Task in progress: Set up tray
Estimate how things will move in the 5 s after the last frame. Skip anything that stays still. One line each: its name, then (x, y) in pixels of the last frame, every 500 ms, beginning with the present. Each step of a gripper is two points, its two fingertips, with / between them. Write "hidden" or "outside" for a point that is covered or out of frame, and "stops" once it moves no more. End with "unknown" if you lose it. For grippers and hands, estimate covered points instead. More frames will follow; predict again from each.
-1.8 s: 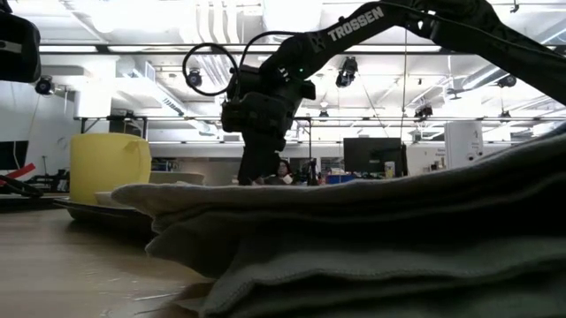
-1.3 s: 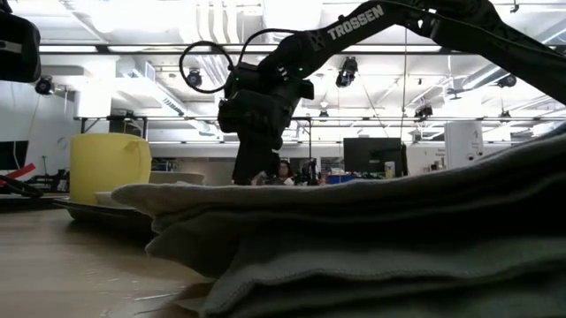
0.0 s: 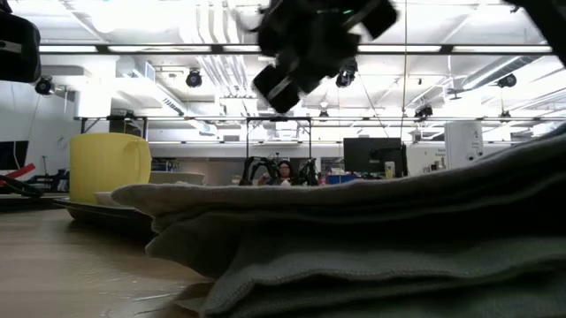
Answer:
robot's left gripper: outside outside outside outside outside outside outside outside outside outside (221, 4)/outside
robot's right gripper: (318, 55)/(309, 63) outside (431, 26)/(418, 30) (409, 37)/(401, 40) (437, 29)/(428, 32) (442, 37)/(435, 39) (441, 43)/(434, 45) (459, 45)/(452, 48) (475, 63)/(467, 65) (481, 90)/(472, 90) (481, 90)/(472, 90)

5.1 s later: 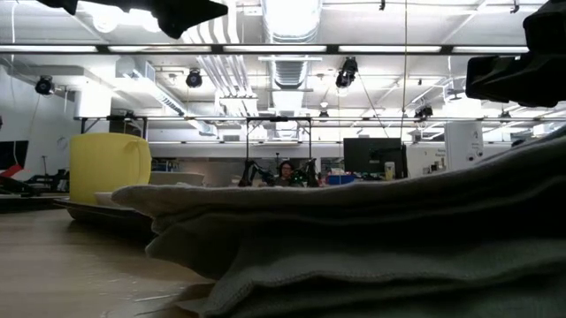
white bowl: (170, 186) (170, 186) (170, 186) (170, 186) (170, 186) (170, 186) (170, 186) (170, 186) (170, 186) (168, 186) (184, 181)
robot's left gripper: (220, 2)/outside (224, 18)/(223, 5) (224, 59)/(228, 51) (220, 71)/(226, 71) (217, 105)/(226, 105) (203, 142)/(213, 145) (201, 158)/(211, 164) (193, 167)/(204, 175) (185, 177)/(195, 185) (184, 188)/(188, 191) (191, 188)/(191, 188)

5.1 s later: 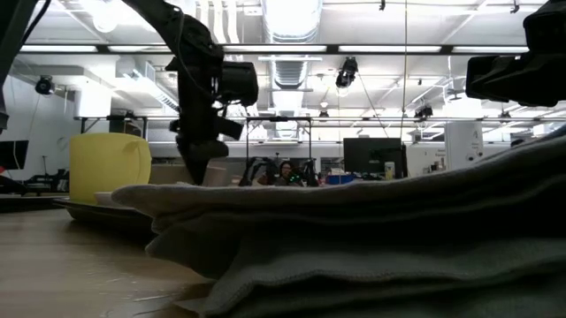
white bowl: (187, 180) (211, 170) (231, 154) (241, 146) (244, 143) (248, 140) (251, 138) (242, 150) (241, 159) (240, 164) (234, 169)
robot's left gripper: (196, 184)/(196, 184) (218, 168)/(218, 168) (240, 145)/(240, 145) (243, 138)/(243, 138) (244, 131)/(244, 131) (245, 126)/(245, 126) (243, 116)/(243, 116) (223, 117)/(223, 117) (218, 144)/(218, 144) (216, 144)/(216, 144) (203, 145)/(203, 145)

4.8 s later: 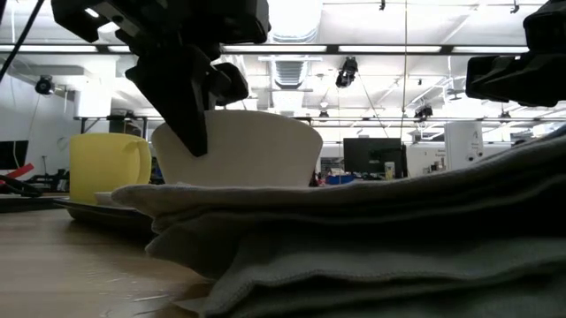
white bowl: (237, 163) (230, 177) stops
robot's left gripper: (208, 143)/(208, 143) (198, 149)/(193, 147) (203, 151)/(192, 146) (204, 147)/(192, 142) (228, 110)/(215, 104) outside outside outside outside (87, 20)/(62, 11) (139, 79)/(128, 75)

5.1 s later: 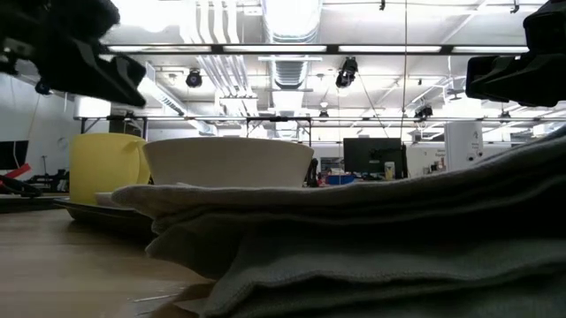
yellow mug: (110, 173) (112, 173) (114, 173) (114, 173) (116, 173) (118, 174) (120, 174) (123, 173) stops
robot's left gripper: (141, 95)/(130, 93) (158, 133)/(151, 133) (168, 136)/(161, 136) (137, 91)/(121, 83) (137, 137)/(122, 133) (158, 157)/(146, 154) (163, 160)/(151, 158) (170, 163)/(161, 161) (175, 164)/(168, 163) (177, 163)/(167, 164) (184, 163)/(178, 164)

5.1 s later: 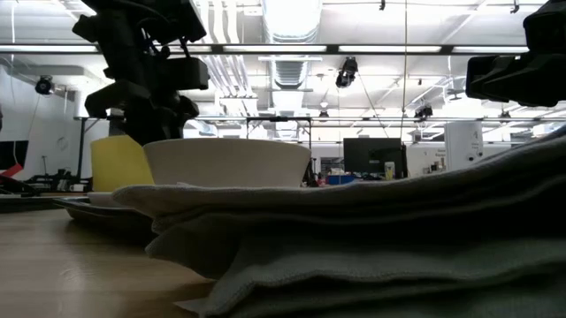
robot's left gripper: (184, 163)/(178, 164) (189, 160)/(188, 163) (207, 139)/(207, 140) (190, 141)/(190, 142) (180, 128)/(183, 131) (160, 127)/(162, 130) (149, 134)/(149, 136) (158, 133)/(157, 134) (160, 132)/(160, 133) (157, 134)/(155, 132) (180, 126)/(180, 126)

